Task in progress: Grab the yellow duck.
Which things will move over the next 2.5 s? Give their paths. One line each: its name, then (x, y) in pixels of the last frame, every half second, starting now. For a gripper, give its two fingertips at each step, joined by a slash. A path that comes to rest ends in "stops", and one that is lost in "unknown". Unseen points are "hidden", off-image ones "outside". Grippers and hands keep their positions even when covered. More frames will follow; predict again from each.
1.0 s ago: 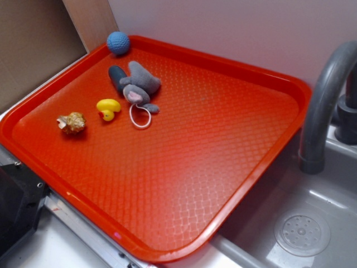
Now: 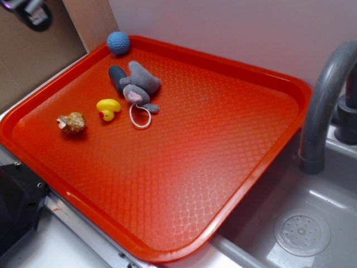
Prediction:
robot's right gripper: (26, 4)/(47, 18) (78, 45)/(96, 62) (93, 84)/(110, 105) (106, 105)/(121, 127) (104, 108)/(115, 124) (73, 59)/(88, 74)

